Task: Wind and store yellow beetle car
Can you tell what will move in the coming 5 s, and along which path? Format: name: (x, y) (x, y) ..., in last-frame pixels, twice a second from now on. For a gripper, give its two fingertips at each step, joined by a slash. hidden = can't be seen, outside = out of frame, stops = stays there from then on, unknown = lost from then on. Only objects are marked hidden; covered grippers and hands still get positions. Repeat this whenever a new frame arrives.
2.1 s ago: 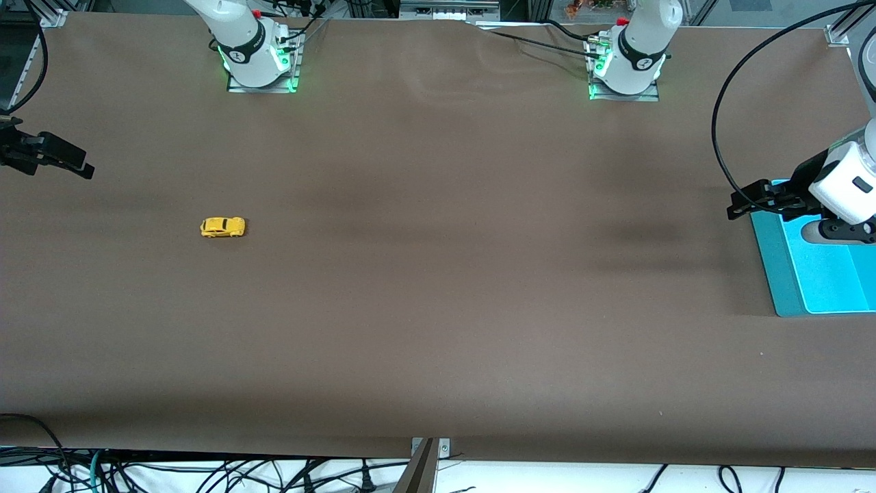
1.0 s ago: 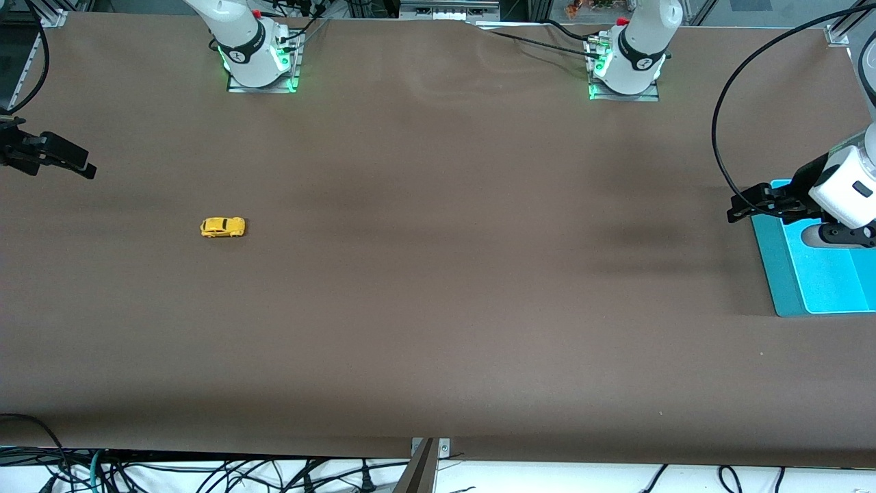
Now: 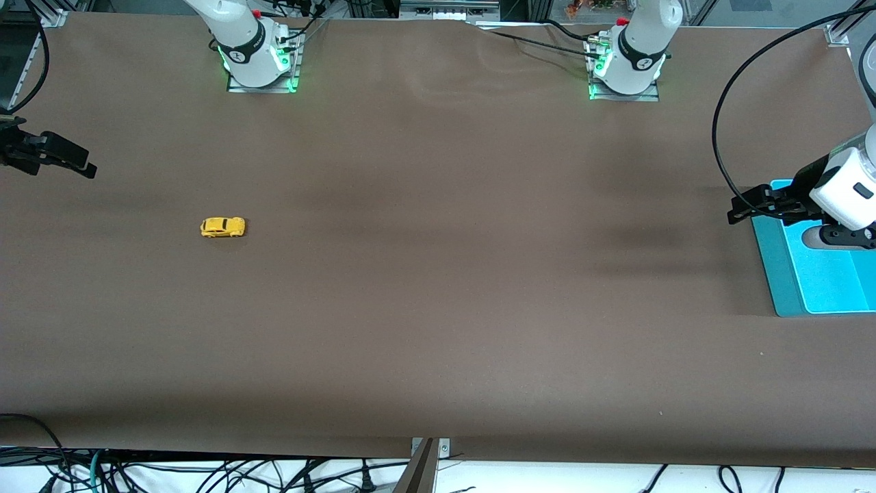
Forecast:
robot's right gripper: (31, 166)/(83, 169) (31, 166)/(84, 169) (30, 166)/(83, 169) (38, 159)/(90, 162) (70, 165)/(121, 158) (104, 202)/(147, 177) (161, 240)/(182, 204) (197, 235)/(205, 200) (212, 238)/(216, 206) (217, 232)/(219, 216) (217, 232)/(219, 217)

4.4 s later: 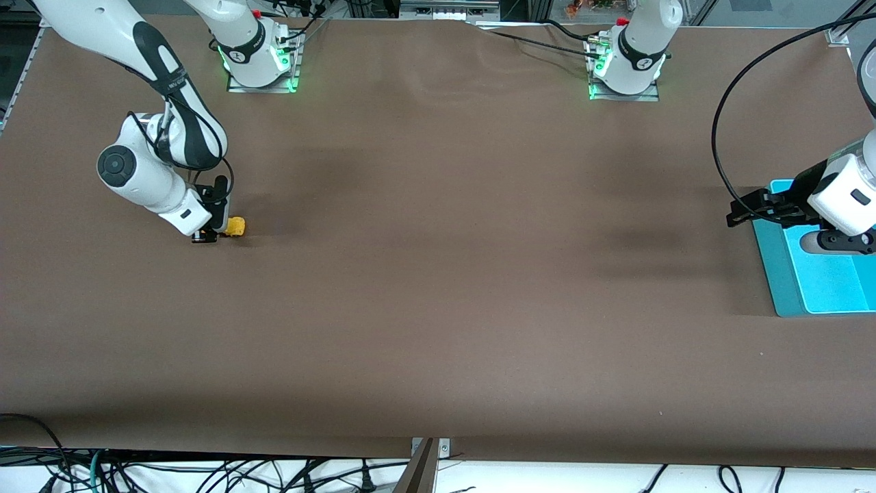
yellow toy beetle car: (223, 227) (214, 226) (206, 225) (176, 218) (140, 209) (130, 206) (164, 208) (286, 215) (423, 220) (519, 223) (539, 224)
robot's right gripper: (216, 233)/(219, 214) (217, 232)/(219, 217) (205, 231)/(206, 216) (154, 220)/(156, 205) (130, 213)/(133, 198) (121, 210)/(125, 195) (119, 221)/(124, 189) (122, 224)/(127, 187) (157, 243)/(176, 207) (165, 234)/(201, 204) (106, 195)/(158, 182)

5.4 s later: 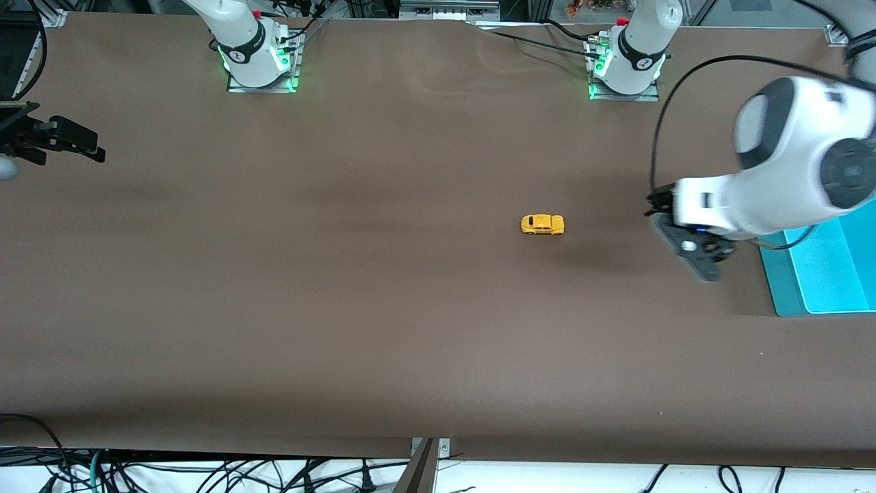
yellow toy beetle car: (542, 225) (542, 225) (542, 225) (542, 225) (542, 225) (542, 225) (542, 225) (557, 227) (619, 231) (681, 235) (764, 229)
robot's left gripper: (653, 214)/(685, 250) (570, 218)/(583, 259) (543, 215)/(552, 252) (539, 207)/(544, 242) (538, 206)/(543, 240) (543, 207)/(547, 240) (540, 208)/(544, 240) (539, 219)/(541, 234) (568, 224)/(573, 241) (651, 231)/(658, 249) (767, 224)/(774, 242)
robot's right gripper: (38, 155)/(93, 153) (45, 154)/(99, 157) (48, 157)/(101, 159) (48, 159)/(101, 162) (49, 159)/(102, 162) (45, 167)/(98, 169) stops

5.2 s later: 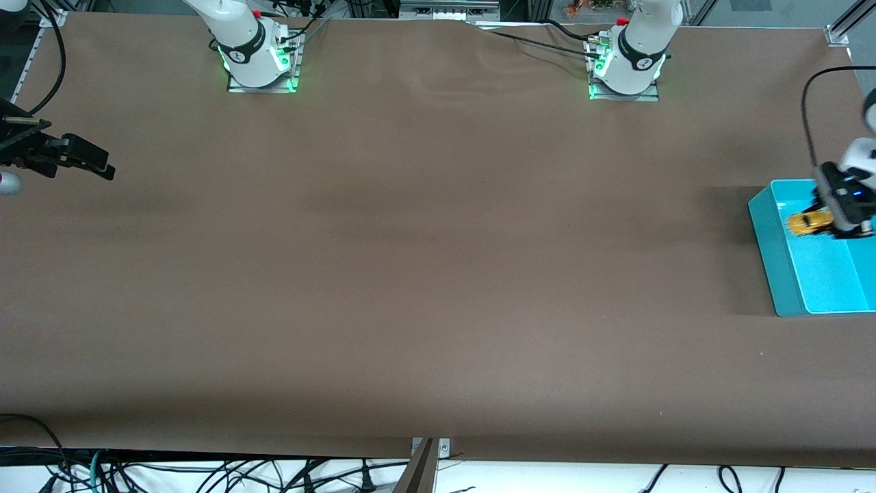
yellow toy beetle car: (812, 220) (827, 222) (810, 240) stops
robot's left gripper: (809, 215)/(817, 233) (824, 215)/(831, 232) (807, 234)/(812, 250) (797, 239)/(803, 256) (830, 233)/(847, 267) (837, 228)/(866, 265) (815, 232)/(862, 263) (787, 219)/(840, 231) (748, 201)/(794, 204) stops

